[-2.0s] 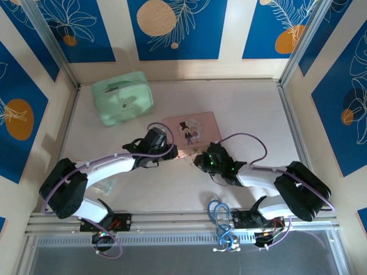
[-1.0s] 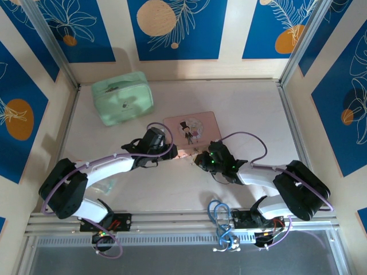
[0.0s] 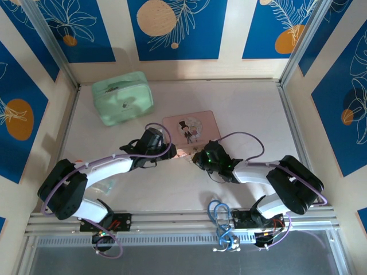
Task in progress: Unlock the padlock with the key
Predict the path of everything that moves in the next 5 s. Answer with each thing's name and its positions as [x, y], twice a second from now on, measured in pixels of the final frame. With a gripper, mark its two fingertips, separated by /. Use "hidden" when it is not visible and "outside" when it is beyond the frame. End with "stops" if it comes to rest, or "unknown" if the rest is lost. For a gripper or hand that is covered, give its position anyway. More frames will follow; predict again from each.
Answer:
robot's right gripper: [194, 158]/[195, 158] [195, 158]/[196, 158] [196, 159]/[196, 159] [201, 157]/[211, 162] [201, 157]/[210, 161] [189, 159]/[199, 164] [187, 154]/[195, 159] [187, 153]/[193, 156] [189, 152]/[192, 154] [190, 154]/[191, 155] [190, 155]/[191, 155]

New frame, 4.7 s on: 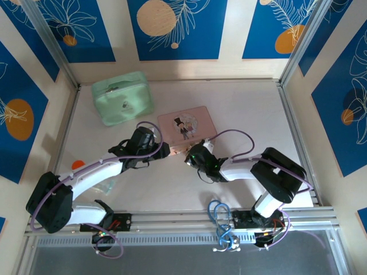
pink tin box: [188, 131] [188, 131] [188, 131] [186, 129] [186, 130] [183, 133] [182, 135] [181, 136] [182, 137] [184, 136] [185, 135]
small blue padlock: [190, 151] [190, 151] [190, 151] [190, 150] [190, 150] [186, 154] [185, 156] [184, 158] [185, 158] [187, 157] [189, 156]
small silver key: [188, 156] [188, 156] [188, 156] [189, 156] [188, 157] [185, 160] [183, 163] [182, 164] [184, 164] [185, 163] [187, 162]
robot's right gripper: [190, 156]/[190, 156] [190, 154]/[192, 155] [188, 151]/[195, 154] [189, 151]/[193, 152] [187, 154]/[188, 154] [184, 158]/[185, 158] [182, 161]/[183, 161] [182, 162]/[183, 162] [183, 163]/[185, 163] [185, 162]/[186, 162] [188, 161]/[189, 162]

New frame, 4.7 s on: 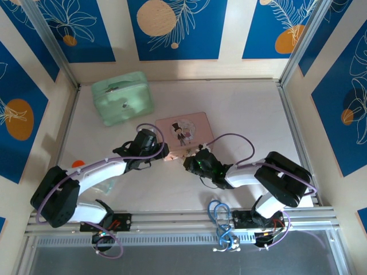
small blue padlock: [188, 157] [190, 155] [192, 153] [194, 152] [193, 151] [187, 154] [187, 153] [188, 154] [190, 152] stops
small silver key: [186, 163] [188, 161] [191, 159] [192, 157] [192, 157] [186, 160] [185, 159] [186, 160] [188, 158] stops
robot's left gripper: [156, 148]/[164, 145] [158, 147]/[167, 145] [161, 147]/[169, 144] [163, 143]/[170, 140] [162, 141]/[170, 138] [155, 142]/[166, 139] [152, 141]/[164, 137] [156, 143]/[167, 139] stops
robot's right gripper: [186, 161]/[187, 162] [189, 161]/[190, 162] [192, 158]/[194, 159] [189, 155]/[190, 155] [190, 154]/[191, 154] [185, 158]/[186, 158] [184, 156]/[185, 156] [184, 157]/[185, 157] [187, 156]/[188, 156] [187, 147]/[195, 149] [184, 151]/[192, 152]

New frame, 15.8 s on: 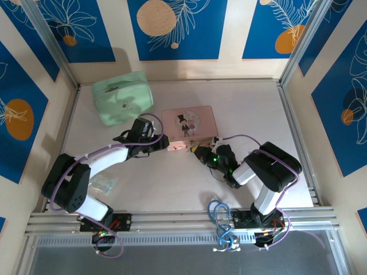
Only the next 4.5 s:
small blue padlock: [193, 148] [194, 146] [197, 151] [194, 163] [187, 173] [186, 177] [187, 175] stops
small silver key: [189, 151] [190, 149] [194, 155] [191, 169] [185, 181] [184, 184] [186, 182] stops
robot's left gripper: [157, 142]/[165, 139] [156, 141]/[164, 139] [155, 140]/[163, 138] [147, 127]/[160, 123] [139, 144]/[150, 141] [138, 157]/[148, 154] [137, 156]/[147, 153] [111, 128]/[132, 128] [95, 136]/[116, 135] [103, 131]/[123, 129]
robot's right gripper: [194, 149]/[195, 149] [196, 148]/[196, 148] [201, 148]/[202, 149] [197, 166]/[197, 166] [186, 177]/[187, 177] [185, 176]/[186, 176] [189, 164]/[201, 165] [220, 139]/[240, 139] [255, 146]/[275, 154] [239, 130]/[258, 132]

